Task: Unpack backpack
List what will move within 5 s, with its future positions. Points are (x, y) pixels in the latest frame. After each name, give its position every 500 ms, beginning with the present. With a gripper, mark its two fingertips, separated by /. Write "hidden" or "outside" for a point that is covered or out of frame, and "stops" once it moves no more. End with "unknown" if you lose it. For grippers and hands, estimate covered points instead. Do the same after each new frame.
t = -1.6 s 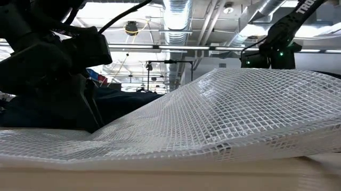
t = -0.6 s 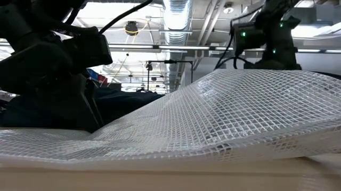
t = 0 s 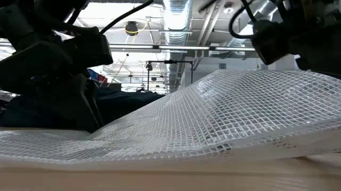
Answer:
white mesh zipper pouch: (208, 123) (208, 123) (208, 123) (208, 124) (208, 125) (209, 126) (209, 126) (208, 117) (200, 99) (197, 91) (205, 115)
right gripper: (317, 114)/(336, 111) (302, 112)/(319, 109) (288, 109)/(302, 107) (277, 115)/(289, 112) (266, 122)/(278, 120) (256, 130)/(266, 127) (261, 111)/(269, 110) (224, 98)/(232, 97) (203, 69)/(211, 68) (207, 44)/(218, 45) (296, 45)/(319, 47)

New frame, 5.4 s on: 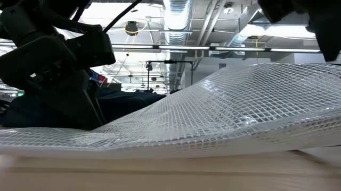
white mesh zipper pouch: (206, 117) (207, 119) (209, 121) (209, 121) (207, 119) (205, 116) (204, 116) (189, 112) (181, 122) (193, 118) (193, 118)
left gripper: (100, 134)/(108, 131) (106, 106)/(112, 104) (120, 54)/(123, 52) (115, 38)/(135, 33) (79, 42)/(123, 31) (55, 47)/(88, 34) (57, 49)/(69, 28) (44, 47)/(50, 25) (32, 42)/(40, 24) (45, 43)/(50, 29) (90, 49)/(94, 45)
right gripper: (330, 60)/(340, 56) (340, 40)/(340, 37) outside outside outside (333, 118)/(336, 114) (312, 108)/(324, 108) (233, 108)/(244, 109) (176, 105)/(182, 105) (189, 74)/(194, 75) outside

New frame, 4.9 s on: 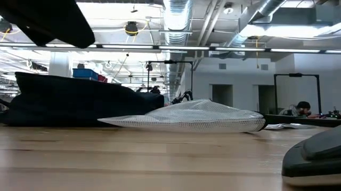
silver desktop calculator: (336, 157) (330, 154) (250, 146) (202, 141) (202, 141) (224, 111) (238, 95) (249, 89) (259, 122) (272, 132) (274, 133)
left gripper: (87, 47)/(91, 42) (102, 57)/(107, 53) outside (21, 190)/(28, 190) (99, 172)/(107, 166) (178, 110)/(185, 103) (202, 87)/(208, 82) (210, 81)/(215, 77) (200, 92)/(205, 87) (175, 101)/(182, 96) (162, 107)/(168, 103)
right gripper: outside outside outside (240, 100)/(246, 99) (222, 119)/(234, 122) (226, 124)/(239, 127) (237, 105)/(250, 106) (253, 82)/(266, 82) (300, 95)/(309, 95) (307, 105)/(318, 107) (274, 81)/(281, 95)

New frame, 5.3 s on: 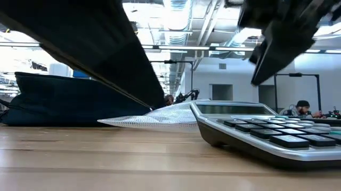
white mesh zipper pouch: (193, 118) (193, 119) (194, 120) (195, 122) (194, 122) (190, 122) (189, 122) (189, 122) (189, 121) (188, 120) (173, 118)
silver desktop calculator: (274, 133) (276, 123) (286, 124) (299, 136) (301, 137) (301, 137) (300, 131) (293, 120) (280, 108) (267, 95) (251, 92)
left gripper: (156, 110)/(163, 106) (162, 113)/(172, 108) (163, 116)/(174, 111) (178, 118)/(187, 113) (210, 125)/(218, 121) (219, 147)/(228, 143) (222, 155)/(230, 151) (200, 148)/(208, 144) (149, 132)/(157, 128) (99, 116)/(107, 112) (115, 114)/(123, 110)
right gripper: (251, 62)/(254, 85) (242, 84)/(263, 98) (242, 100)/(270, 107) (257, 102)/(271, 107) (268, 101)/(272, 105) (268, 103)/(274, 106) (272, 97)/(281, 101) (277, 89)/(284, 93) (276, 84)/(276, 88) (276, 80)/(269, 83) (261, 78)/(253, 82)

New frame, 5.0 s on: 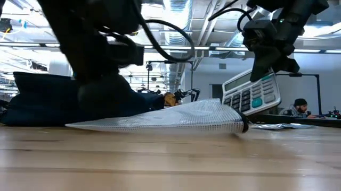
white mesh zipper pouch: (173, 118) (185, 117) (192, 112) (191, 110) (188, 111) (186, 112) stops
silver desktop calculator: (251, 92) (249, 95) (233, 101) hidden hidden hidden hidden hidden hidden hidden hidden
flat shiny packet: (285, 126) (285, 126) (285, 126) (285, 126) (285, 126) (285, 126) (285, 126) (285, 126) (285, 127) (289, 119) (276, 107)
left gripper: (115, 114)/(123, 110) (126, 116)/(136, 109) (135, 117)/(144, 108) (138, 112)/(145, 105) (141, 103)/(148, 97) (144, 94)/(150, 90) (145, 91)/(151, 88) stops
right gripper: (261, 78)/(253, 82) (259, 81)/(250, 85) (244, 91)/(234, 91) (242, 91)/(233, 90) (255, 83)/(248, 84) (268, 75)/(264, 78) (279, 94)/(280, 97) (289, 123)/(294, 124) (280, 124)/(292, 125) (278, 127)/(285, 128) (272, 110)/(277, 112)

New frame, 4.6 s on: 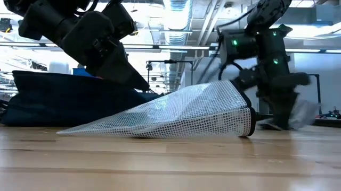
white mesh zipper pouch: (185, 112) (185, 112) (185, 112) (184, 110) (183, 108) stops
flat shiny packet: (290, 117) (273, 105) (256, 93) hidden hidden hidden hidden hidden hidden hidden hidden
left gripper: (143, 91)/(149, 88) (144, 91)/(149, 88) (144, 91)/(150, 88) (144, 90)/(150, 88) (145, 90)/(150, 87) (145, 89)/(150, 86) (125, 70)/(144, 64) (106, 52)/(135, 46) (110, 60)/(127, 61) (110, 63)/(126, 64) (110, 64)/(126, 65)
right gripper: (278, 127)/(284, 129) (270, 105)/(276, 108) (262, 83)/(267, 86) (252, 80)/(259, 84) (242, 81)/(252, 87) (232, 82)/(244, 89) (237, 78)/(247, 84) (240, 75)/(249, 81) (223, 81)/(239, 95) (214, 90)/(230, 109) (200, 101)/(213, 117)

